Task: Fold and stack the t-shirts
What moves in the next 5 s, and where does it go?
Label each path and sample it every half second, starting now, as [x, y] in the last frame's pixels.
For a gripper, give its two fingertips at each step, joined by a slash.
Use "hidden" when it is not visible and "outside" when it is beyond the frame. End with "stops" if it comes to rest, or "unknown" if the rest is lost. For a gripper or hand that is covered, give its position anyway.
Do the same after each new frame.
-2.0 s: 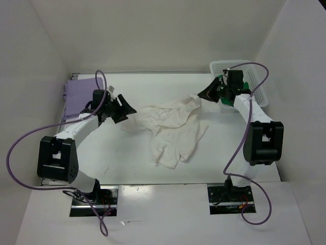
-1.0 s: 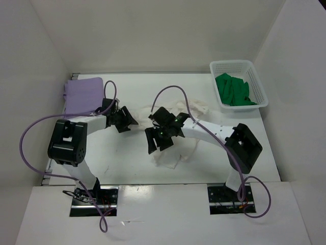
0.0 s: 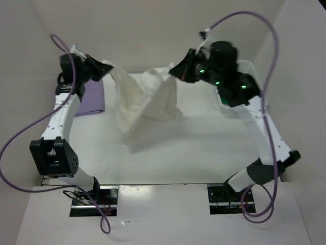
white t-shirt: [146, 100] [141, 118] [148, 125] [149, 126] [149, 126] [156, 114] [164, 102] [168, 94] [168, 91] [155, 71] [143, 63]
left gripper: [112, 68]/[113, 66] [108, 57]/[109, 55] [122, 98]/[133, 90] [111, 122]/[113, 119] [111, 145]/[114, 139] [103, 114]/[106, 109] [95, 77]/[96, 75] [91, 57]/[92, 56] [92, 55]/[93, 54] [83, 35]/[84, 34] [80, 59]/[81, 57]
right gripper: [169, 71]/[170, 73] [197, 107]/[198, 109] [199, 128]/[200, 130] [197, 128]/[198, 130] [196, 128]/[197, 130] [201, 101]/[202, 103] [206, 71]/[207, 73] [211, 44]/[212, 46] [215, 20]/[216, 22] [207, 19]/[208, 21] [196, 52]/[197, 54]

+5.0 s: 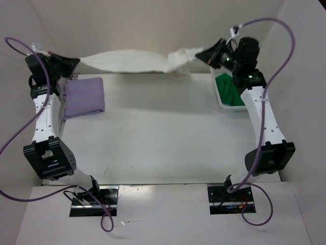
white t-shirt: [143, 62] [145, 79] [148, 96] [149, 103] [149, 101] [153, 85] [160, 78] [148, 96] [141, 54] [158, 93] [160, 99]
left gripper: [79, 61]/[80, 59] [88, 87]/[89, 85] [97, 113]/[98, 112] [101, 125]/[102, 124] [100, 119]/[101, 118] [87, 73]/[88, 71] [59, 35]/[60, 33] [75, 46]/[76, 45] [63, 33]/[64, 32] [98, 110]/[99, 109] [98, 118]/[99, 116]
right gripper: [195, 55]/[196, 57] [195, 89]/[198, 92] [195, 123]/[199, 127] [195, 139]/[199, 142] [196, 131]/[198, 132] [215, 59]/[216, 61] [239, 12]/[240, 14] [201, 29]/[203, 31] [212, 25]/[214, 26] [200, 126]/[202, 127] [206, 131]/[208, 132]

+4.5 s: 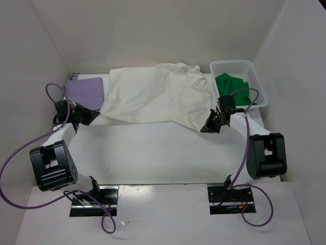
white t-shirt: [159, 95] [160, 99] [160, 103] stops
left gripper: [99, 114]/[100, 112] [98, 118]/[99, 117] [97, 123]/[98, 121] [97, 124]/[98, 123] [101, 121]/[102, 120] [103, 121]/[105, 119] [104, 126]/[106, 123] [104, 131]/[107, 127] [105, 137]/[108, 131] [103, 137]/[106, 133] [102, 137]/[104, 135]
right gripper: [200, 131]/[201, 132] [206, 131]/[208, 132] [213, 131]/[215, 133] [216, 126]/[217, 127] [211, 110]/[212, 112] [207, 100]/[208, 102] [207, 108]/[210, 110] [206, 115]/[211, 119] [206, 123]/[212, 127] [210, 126]/[214, 130] [213, 128]/[217, 133]

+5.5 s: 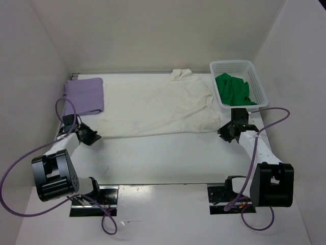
white t-shirt: [160, 107] [160, 107] [160, 107] [161, 107] [162, 111] [162, 115] stops
left gripper: [100, 138]/[101, 136] [101, 139]/[102, 137] [102, 140]/[103, 138] [102, 140]/[103, 139] [102, 142]/[103, 141] [109, 138]/[110, 137] [121, 127]/[123, 125] [128, 130]/[131, 128] [129, 132]/[132, 130] [128, 132]/[131, 130] [133, 134]/[136, 132]
right gripper: [217, 132]/[220, 136] [216, 128]/[219, 132] [215, 124]/[218, 129] [216, 125]/[218, 129] [219, 132]/[220, 136] [208, 131]/[210, 133] [183, 117]/[186, 118] [181, 116]/[186, 117] [181, 114]/[185, 116] [180, 113]/[182, 115] [181, 121]/[183, 123]

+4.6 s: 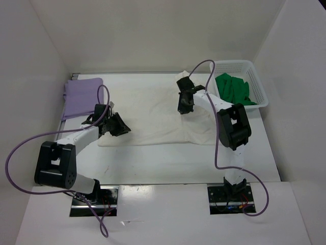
white t-shirt: [162, 114] [162, 115] [162, 115] [161, 124] [161, 132] stops
left gripper: [128, 132]/[131, 130] [134, 134]/[137, 133] [139, 137]/[143, 136] [137, 151]/[141, 150] [135, 154]/[138, 152] [124, 124]/[127, 122] [111, 100]/[115, 97] [111, 97]/[114, 94] stops
right gripper: [180, 113]/[182, 114] [182, 123]/[183, 125] [183, 134]/[185, 135] [180, 147]/[182, 148] [179, 156]/[182, 157] [180, 146]/[183, 147] [179, 133]/[181, 134] [180, 131]/[182, 132] [183, 118]/[187, 120] [185, 107]/[191, 109] [187, 96]/[191, 99]

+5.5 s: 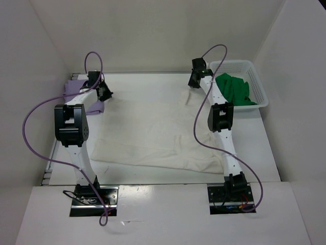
white t-shirt: [161, 134] [161, 133] [161, 135] [161, 141] [161, 145] stops
left gripper: [112, 96]/[114, 93] [112, 97]/[114, 94] [105, 102]/[107, 99] [99, 110]/[100, 108] [98, 119]/[99, 117] [94, 124]/[96, 121] [100, 122]/[103, 119] [113, 127]/[117, 124] [122, 132]/[126, 130] stops
right gripper: [188, 85]/[193, 88] [191, 83]/[194, 85] [199, 92]/[201, 93] [208, 114]/[210, 116] [212, 133]/[214, 135] [214, 142]/[218, 144] [205, 139]/[207, 140] [195, 134]/[198, 136] [189, 134]/[194, 136] [187, 139]/[190, 140] [184, 144]/[185, 145]

